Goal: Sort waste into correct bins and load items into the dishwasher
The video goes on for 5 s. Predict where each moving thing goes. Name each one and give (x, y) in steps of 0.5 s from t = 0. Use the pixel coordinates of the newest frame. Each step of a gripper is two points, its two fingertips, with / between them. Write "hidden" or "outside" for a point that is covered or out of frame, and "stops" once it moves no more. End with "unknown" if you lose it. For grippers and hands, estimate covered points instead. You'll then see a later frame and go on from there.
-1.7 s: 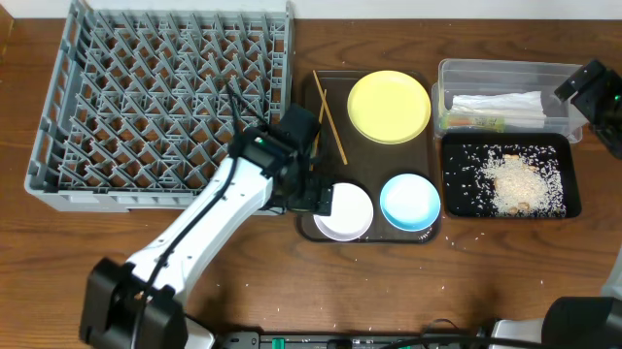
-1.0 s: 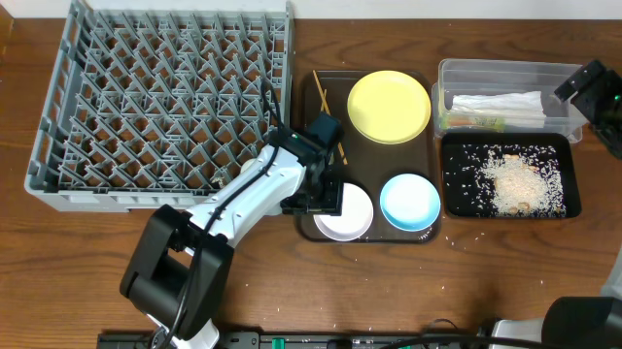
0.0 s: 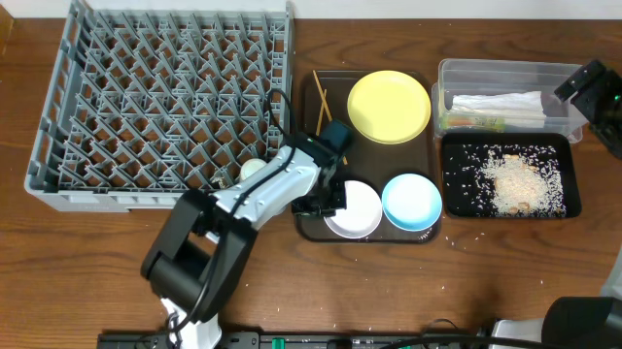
pale pink bowl: (353, 208) (288, 141) (216, 88) (217, 90) (231, 100) (231, 101) (234, 105) (243, 114) (252, 124) (256, 128) (256, 128)
robot's left gripper: (325, 215)/(326, 215) (266, 141)/(268, 141) (173, 103)/(175, 102) (188, 99)/(189, 98) (215, 105)/(216, 105) (214, 105)/(215, 105) (215, 109)/(217, 109) (234, 120)/(245, 121) (247, 125)/(275, 130) (318, 149)/(355, 157) (368, 190)/(401, 203)

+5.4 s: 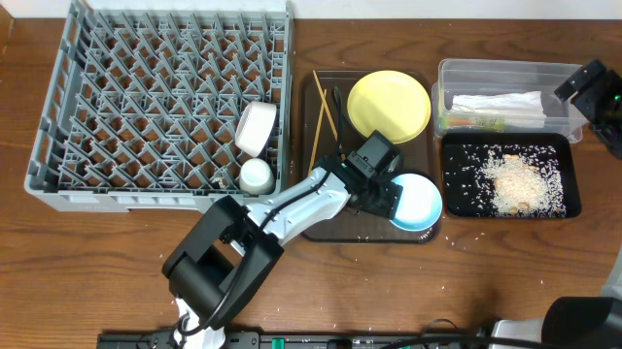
light blue bowl: (412, 202) (405, 203) (376, 179) hidden hidden (237, 26) (241, 33) (251, 42) (257, 49) (258, 59) (260, 68)
robot's left gripper: (367, 196)/(396, 205) (373, 199)/(379, 200) (345, 166)/(347, 167) (246, 35)/(248, 35) (214, 6)/(215, 6) (217, 22)/(218, 22) (212, 27)/(213, 27) (220, 37)/(222, 38) (249, 42)/(258, 48) (256, 44)/(269, 53) (273, 48)/(290, 60)

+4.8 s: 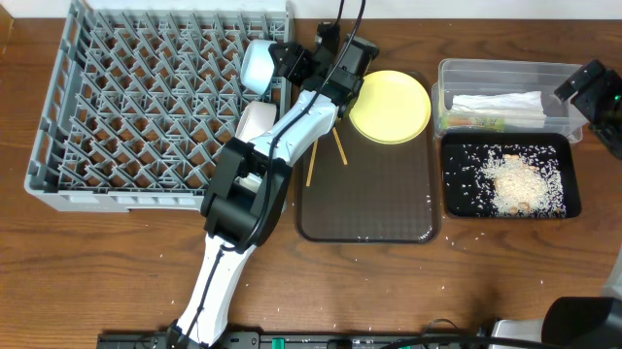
wooden chopstick: (330, 117) (330, 117) (330, 117) (330, 117) (330, 117) (304, 110) (261, 98) (218, 86) (206, 100) (217, 131) (217, 131)
robot's left gripper: (270, 47)/(284, 57) (290, 50)/(318, 62) (316, 109)/(340, 107) (321, 124)/(340, 120) (324, 126)/(339, 123) (331, 124)/(333, 124) (320, 87)/(323, 87) (219, 75)/(222, 75) (204, 107)/(207, 107) (201, 113)/(221, 115) (269, 95)/(290, 98)

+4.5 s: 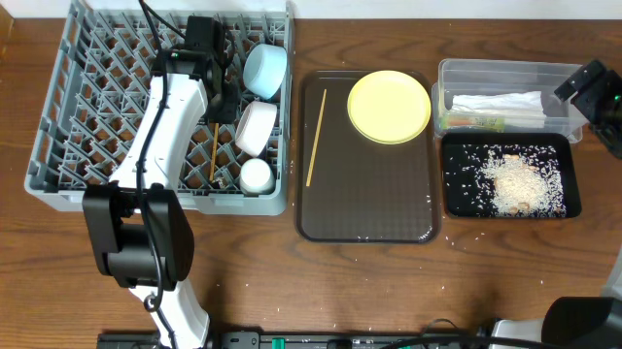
wooden chopstick: (317, 138) (317, 138) (317, 138) (317, 138) (317, 138) (321, 140) (314, 140) (248, 112) (213, 108) (219, 126) hidden
robot's left gripper: (201, 113)/(221, 115) (269, 95)/(290, 98) (305, 111)/(324, 115) (311, 121)/(329, 125) (314, 126)/(331, 129) (323, 135)/(327, 134) (327, 134)/(328, 134) (237, 67)/(239, 68) (209, 93)/(211, 94) (208, 99)/(225, 101) (339, 71)/(363, 75)

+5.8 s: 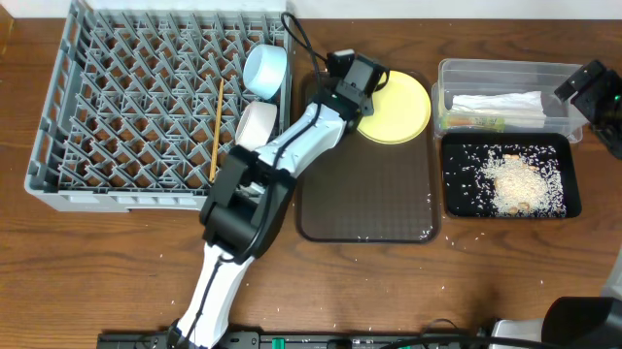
yellow plate: (389, 107) (389, 107) (382, 107) (374, 108) (372, 112) (371, 112) (371, 112) (371, 112) (369, 111) (366, 109) (346, 91)
robot's left gripper: (332, 97)/(358, 93) (335, 104)/(359, 100) (344, 103)/(346, 103) (333, 94)/(334, 94) (336, 72)/(341, 73) (320, 95)/(337, 90) (319, 111)/(333, 106) (321, 115)/(334, 110) (327, 110)/(330, 109) (324, 111)/(326, 111) (320, 70)/(322, 70)

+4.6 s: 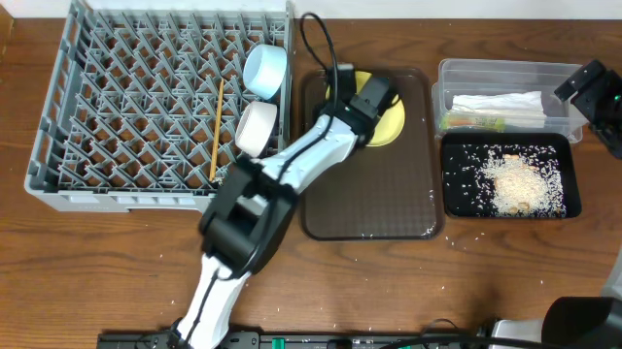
yellow plate: (365, 109) (341, 87) (288, 73) (238, 84) (221, 92) (217, 90) (217, 90) (218, 89) (218, 88) (221, 81) (220, 80)
robot's left gripper: (324, 103)/(326, 103) (314, 66)/(316, 66) (257, 46)/(259, 47) (195, 42)/(197, 42) (188, 64)/(206, 65) (164, 92)/(192, 81) (175, 115)/(197, 100) (172, 108)/(192, 94) (179, 110)/(193, 101) (185, 106)/(186, 105) (175, 96)/(177, 95)

